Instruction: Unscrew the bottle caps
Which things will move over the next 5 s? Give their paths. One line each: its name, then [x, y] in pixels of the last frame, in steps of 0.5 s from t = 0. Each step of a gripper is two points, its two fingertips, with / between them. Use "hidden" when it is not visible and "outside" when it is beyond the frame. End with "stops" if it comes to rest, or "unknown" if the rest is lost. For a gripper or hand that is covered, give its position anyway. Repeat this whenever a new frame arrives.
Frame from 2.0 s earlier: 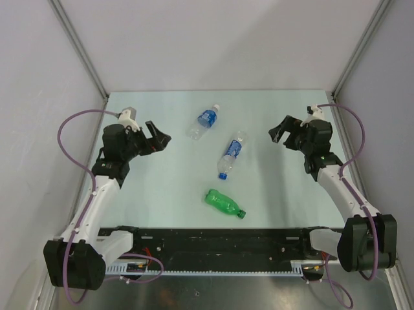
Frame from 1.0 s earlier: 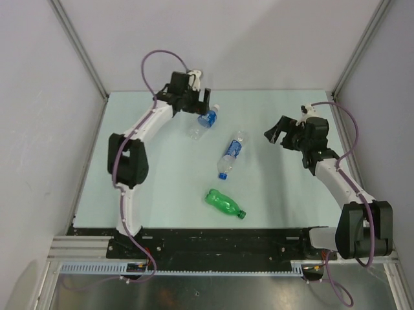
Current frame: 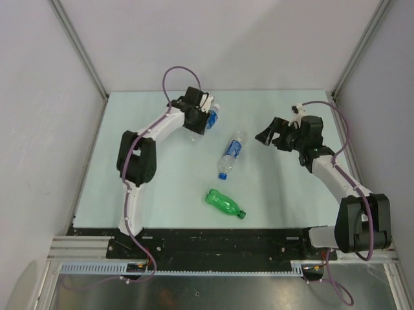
clear bottle with blue label: [204, 123] [194, 120] [188, 154] [191, 156] [194, 158] [199, 158] [207, 154] [212, 152] [208, 150] [200, 146] [196, 145]
white and blue bottle cap: [216, 107] [203, 98] [199, 129] [201, 129] [203, 129] [208, 128] [219, 123] [224, 121] [219, 121] [209, 120] [202, 122]
robot's left gripper: [195, 130]/[204, 133] [178, 136]/[188, 140] [176, 169]/[187, 174] [179, 171]/[189, 176] [175, 166]/[195, 175] [183, 151]/[202, 162] [204, 157]/[216, 170] [214, 164]/[219, 172] [206, 159]/[214, 167] [188, 156]/[201, 163] [179, 157]/[193, 164]
robot's right gripper: [256, 137]/[271, 141] [230, 132]/[244, 135] [202, 133]/[214, 136] [198, 135]/[199, 136] [196, 136]/[199, 137] [207, 130]/[210, 129] [222, 125]/[224, 122] [222, 126]/[224, 124] [227, 116]/[237, 111] [217, 111]/[230, 109] [199, 121]/[212, 121]

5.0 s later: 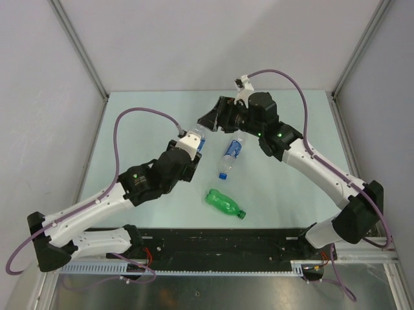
clear bottle with blue label: [196, 145] [197, 145] [195, 144] [195, 144] [200, 149] [205, 152] [209, 155] [213, 159] [209, 152] [208, 148] [212, 147]
white and blue bottle cap: [201, 122] [200, 122] [198, 121] [199, 121] [205, 124] [213, 124] [219, 126] [224, 129] [219, 123] [215, 122] [215, 125]
robot's left gripper: [179, 157]/[193, 164] [180, 158]/[193, 165] [178, 157]/[192, 164] [178, 157]/[192, 164] [187, 160]/[200, 167] [203, 162]/[213, 172] [221, 179]/[221, 192] [218, 172]/[220, 185] [205, 161]/[213, 170] [197, 158]/[210, 167] [195, 155]/[208, 163]
robot's right gripper: [199, 121]/[212, 121] [196, 121]/[205, 121] [196, 120]/[200, 121] [197, 120]/[201, 121] [201, 122]/[204, 121] [212, 124]/[213, 120] [224, 142]/[221, 134] [228, 134]/[225, 116] [228, 118]/[233, 106] [214, 119]/[226, 116] [211, 124]/[223, 123]

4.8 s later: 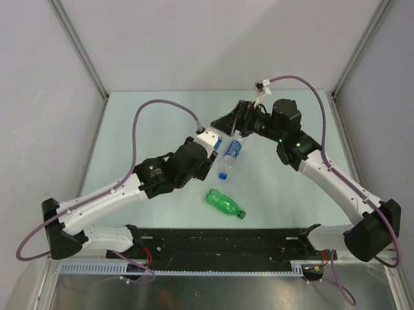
clear bottle with blue label: [212, 147] [212, 147] [213, 145] [213, 146] [213, 149] [217, 158] [221, 165] [222, 163] [211, 151] [204, 146] [208, 146]
white and blue bottle cap: [215, 125] [215, 125] [217, 123] [219, 122] [220, 124] [228, 129] [235, 135] [237, 134] [222, 124] [212, 120] [214, 123]
robot's left gripper: [195, 156]/[208, 164] [195, 155]/[208, 163] [195, 156]/[208, 164] [195, 156]/[208, 164] [199, 159]/[212, 167] [213, 166]/[221, 177] [226, 179]/[227, 193] [225, 172]/[228, 185] [207, 160]/[217, 169] [190, 157]/[203, 164] [193, 159]/[206, 166]
robot's right gripper: [212, 123]/[224, 122] [212, 123]/[223, 124] [214, 121]/[222, 122] [217, 121]/[221, 121] [217, 122]/[221, 122] [223, 129]/[224, 126] [233, 143]/[231, 136] [235, 136]/[235, 117] [237, 121]/[242, 108] [224, 118]/[233, 118] [211, 124]/[219, 126]

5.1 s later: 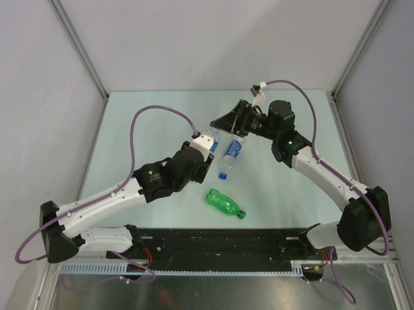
clear bottle with blue label: [209, 147] [208, 147] [208, 148] [208, 154] [218, 168] [219, 169] [218, 162] [213, 154] [209, 148] [206, 145] [205, 146]
white and blue bottle cap: [214, 125] [214, 125] [215, 124] [221, 125] [231, 139] [233, 141] [232, 133] [227, 127] [218, 123] [213, 121] [213, 121]
robot's left gripper: [193, 159]/[206, 166] [191, 159]/[204, 166] [193, 159]/[206, 167] [206, 162]/[215, 172] [223, 180]/[223, 194] [222, 179]/[222, 192] [219, 171]/[222, 183] [208, 162]/[216, 171] [198, 157]/[210, 164] [192, 155]/[205, 163] [191, 155]/[204, 162]
robot's right gripper: [211, 123]/[219, 126] [212, 124]/[214, 126] [212, 124]/[214, 124] [217, 127]/[217, 123] [230, 146]/[227, 139] [232, 152]/[222, 132] [232, 137]/[227, 118] [232, 115]/[237, 108] [214, 117]/[225, 118] [211, 118]/[217, 118] [213, 118]/[216, 118]

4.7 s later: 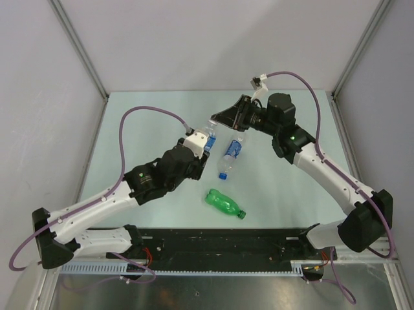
clear bottle with blue label: [206, 145] [204, 147] [211, 154] [220, 169] [224, 178] [218, 175] [214, 163] [208, 157] [202, 152] stops
white and blue bottle cap: [213, 120] [213, 121] [222, 125] [236, 142] [243, 153] [236, 150] [231, 138] [221, 132] [212, 127] stops
robot's left gripper: [191, 155]/[204, 162] [192, 157]/[204, 164] [209, 160]/[218, 171] [227, 181]/[227, 197] [228, 188]/[225, 204] [222, 181]/[221, 197] [215, 171]/[218, 184] [203, 161]/[212, 170] [192, 157]/[204, 164] stops
robot's right gripper: [214, 118]/[216, 118] [211, 119]/[214, 119] [220, 121]/[221, 118] [237, 147]/[234, 140] [241, 155]/[238, 146] [239, 156]/[231, 127] [236, 146]/[231, 119] [225, 121]/[230, 108] [207, 118]/[218, 113] [204, 121]/[212, 121] [205, 122]/[209, 122]

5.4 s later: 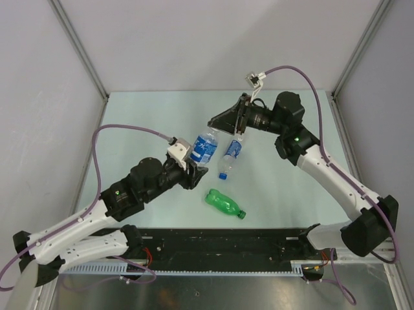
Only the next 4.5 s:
clear bottle with blue label: [202, 151] [213, 161] [218, 174] [217, 177] [214, 169] [213, 166] [213, 163] stops
white and blue bottle cap: [213, 125] [230, 131] [239, 129] [243, 127] [246, 145] [244, 153] [243, 161] stops
robot's left gripper: [198, 160]/[208, 169] [214, 167]/[220, 180] [220, 186]/[218, 202] [219, 183]/[217, 198] [215, 174]/[217, 188] [212, 171]/[215, 184] [212, 171]/[215, 183] [211, 169]/[215, 180] [209, 167]/[215, 178] [211, 171]/[216, 182]
robot's right gripper: [208, 123]/[211, 120] [224, 133]/[224, 126] [232, 141]/[230, 132] [241, 114]/[243, 110] [246, 147]/[250, 147] [254, 170]/[260, 171] [252, 168]/[270, 171] [249, 160]/[267, 160] [241, 146]/[248, 137] [230, 145]/[227, 133]

